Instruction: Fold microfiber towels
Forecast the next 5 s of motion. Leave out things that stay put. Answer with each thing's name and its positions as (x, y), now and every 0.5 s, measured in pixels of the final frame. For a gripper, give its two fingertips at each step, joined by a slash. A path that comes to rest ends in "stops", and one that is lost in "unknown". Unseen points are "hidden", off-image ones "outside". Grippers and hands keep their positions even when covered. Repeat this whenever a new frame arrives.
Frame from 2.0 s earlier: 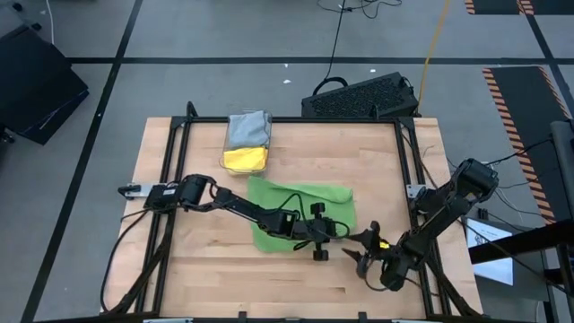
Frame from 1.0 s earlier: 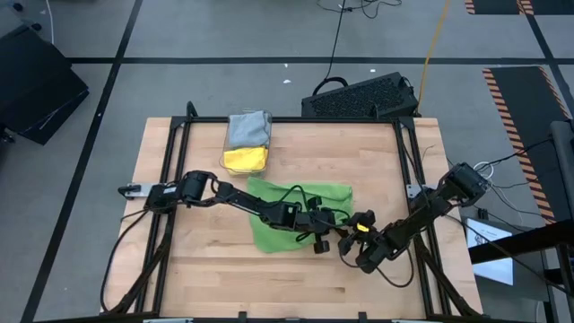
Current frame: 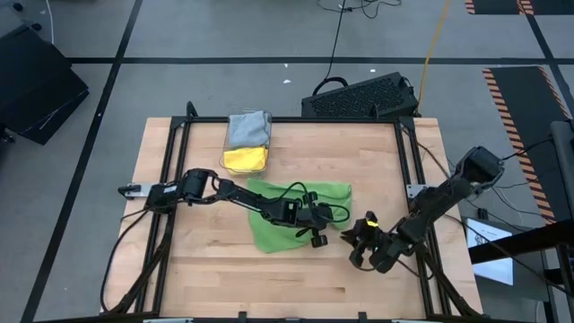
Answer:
green microfiber towel: (297, 214) (297, 217) (298, 219) (297, 219) (297, 219) (299, 220) (302, 222) (302, 225) (300, 230) (299, 233) (297, 236)
robot's left gripper: (330, 219)/(330, 221) (327, 221)/(328, 222) (329, 229)/(329, 231) (327, 228)/(327, 232) (326, 230)/(326, 238) (327, 230)/(327, 238) (328, 235)/(327, 243) (324, 241)/(323, 249) (285, 252)/(285, 260) (290, 232)/(290, 241) (321, 223)/(321, 231)
robot's right gripper: (341, 235)/(342, 232) (338, 231)/(340, 228) (349, 238)/(350, 235) (337, 243)/(338, 240) (346, 244)/(349, 237) (348, 242)/(352, 233) (354, 260)/(356, 250) (355, 247)/(357, 236) (345, 252)/(347, 241) (350, 229)/(352, 217) (347, 214)/(346, 204)

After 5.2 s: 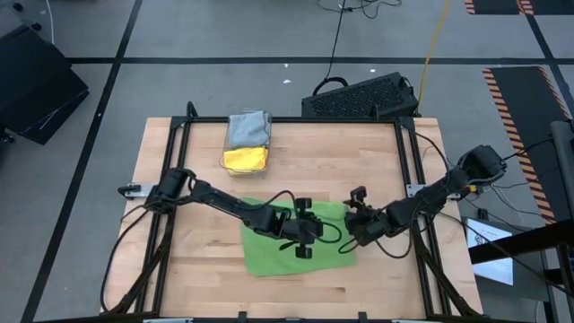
robot's left gripper: (320, 222)/(320, 230) (322, 221)/(322, 229) (325, 216)/(325, 224) (324, 221)/(325, 233) (298, 212)/(300, 226) (251, 203)/(251, 214) (243, 194)/(246, 205) (245, 190)/(249, 204) (247, 193)/(248, 203) (246, 203)/(246, 203) (252, 224)/(252, 224)
robot's right gripper: (346, 212)/(344, 202) (337, 214)/(335, 204) (336, 214)/(336, 214) (334, 219)/(334, 219) (335, 220)/(335, 220) (338, 220)/(338, 220) (338, 223)/(338, 223) (338, 223)/(338, 223) (338, 223)/(338, 223) (338, 223)/(338, 222) (340, 231)/(340, 231)

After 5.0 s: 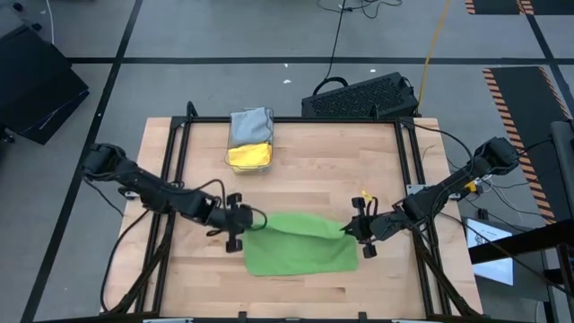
robot's left gripper: (252, 225)/(252, 225) (255, 246)/(255, 246) (254, 256)/(254, 256) (254, 260)/(254, 261) (254, 259)/(254, 260) (251, 261)/(251, 261) (248, 257)/(248, 257) (248, 251)/(249, 261) (251, 247)/(251, 256) (256, 257)/(256, 264) (253, 233)/(254, 240)
robot's right gripper: (340, 231)/(340, 231) (350, 240)/(350, 240) (351, 245)/(350, 245) (353, 251)/(353, 251) (352, 253)/(351, 253) (352, 254)/(352, 254) (353, 257)/(353, 256) (361, 266)/(358, 258) (347, 259)/(344, 249) (328, 256)/(326, 247) (329, 257)/(328, 249)

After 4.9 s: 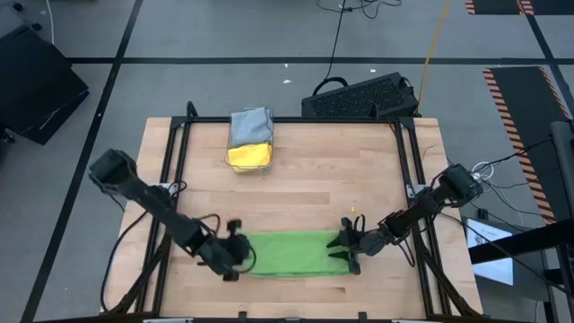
green microfiber towel: (300, 254) (300, 254) (300, 254) (301, 253) (302, 252) (303, 252) (304, 252) (306, 250) (308, 248) stops
robot's left gripper: (254, 253)/(253, 260) (252, 226)/(254, 239) (248, 234)/(250, 243) (252, 234)/(252, 235) (258, 232)/(258, 232) (259, 237)/(259, 238) (260, 234)/(260, 235) (247, 227)/(253, 240) (260, 219)/(264, 234) (262, 227)/(262, 235) (263, 229)/(263, 232)
robot's right gripper: (329, 255)/(328, 248) (330, 252)/(328, 244) (329, 251)/(327, 243) (309, 220)/(310, 212) (274, 232)/(273, 225) (266, 240)/(263, 229) (265, 236)/(265, 236) (276, 221)/(276, 221) stops

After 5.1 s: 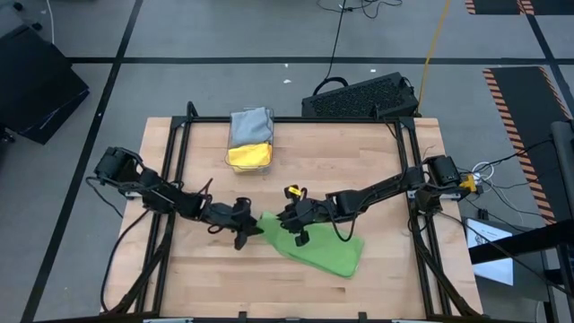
green microfiber towel: (311, 245) (310, 244) (310, 241) (310, 241) (310, 240) (310, 240) (312, 241) (307, 244) (289, 248) (288, 238) (287, 228)
robot's left gripper: (263, 227)/(263, 232) (263, 226)/(264, 228) (263, 222)/(264, 227) (263, 222)/(263, 222) (262, 221)/(262, 221) (262, 221)/(262, 221) (262, 221)/(262, 221) (262, 224)/(262, 225) (261, 239)/(261, 239) (270, 181)/(270, 181) (267, 201)/(267, 202)
robot's right gripper: (276, 217)/(276, 217) (276, 215)/(276, 215) (276, 211)/(276, 211) (277, 212)/(277, 211) (279, 223)/(277, 208) (279, 225)/(275, 211) (274, 221)/(272, 217) (282, 219)/(282, 219) (296, 252)/(296, 252) (302, 200)/(302, 200) (303, 211)/(303, 211)

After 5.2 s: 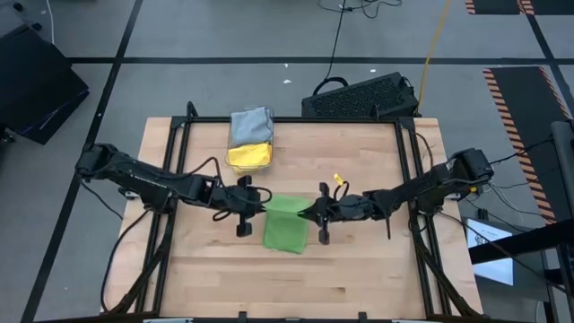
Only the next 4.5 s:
robot's left gripper: (265, 210)/(265, 210) (265, 219)/(265, 220) (267, 231)/(267, 232) (268, 237)/(268, 244) (275, 197)/(277, 214) (280, 186)/(281, 200) (276, 189)/(278, 203) (280, 194)/(280, 207) (280, 205)/(278, 217) (277, 215)/(277, 217)
robot's right gripper: (299, 215)/(299, 215) (295, 230)/(295, 230) (296, 242)/(296, 241) (300, 253)/(299, 248) (304, 219)/(308, 210) (306, 204)/(313, 198) (298, 210)/(304, 204) (297, 215)/(297, 214) (296, 212)/(296, 212) (297, 209)/(297, 209)

